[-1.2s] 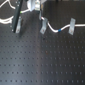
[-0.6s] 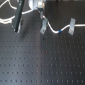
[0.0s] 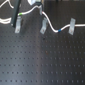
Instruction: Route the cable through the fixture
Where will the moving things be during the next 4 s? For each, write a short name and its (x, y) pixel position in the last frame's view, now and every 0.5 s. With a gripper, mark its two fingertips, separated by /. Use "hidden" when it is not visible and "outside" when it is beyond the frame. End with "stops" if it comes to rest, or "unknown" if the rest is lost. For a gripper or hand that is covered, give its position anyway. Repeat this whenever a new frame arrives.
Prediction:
white cable with colored markers: (40, 11) (40, 11) (41, 12) (42, 12) (42, 12) (42, 12) (42, 12) (41, 13) (41, 13)
robot gripper: (41, 15)/(42, 14) (41, 15)/(42, 14) (42, 16)/(43, 15) (42, 17)/(44, 16) (42, 17)/(44, 16) (43, 17)/(45, 16) (42, 17)/(44, 16) (41, 17)/(43, 16) (41, 18)/(42, 17)

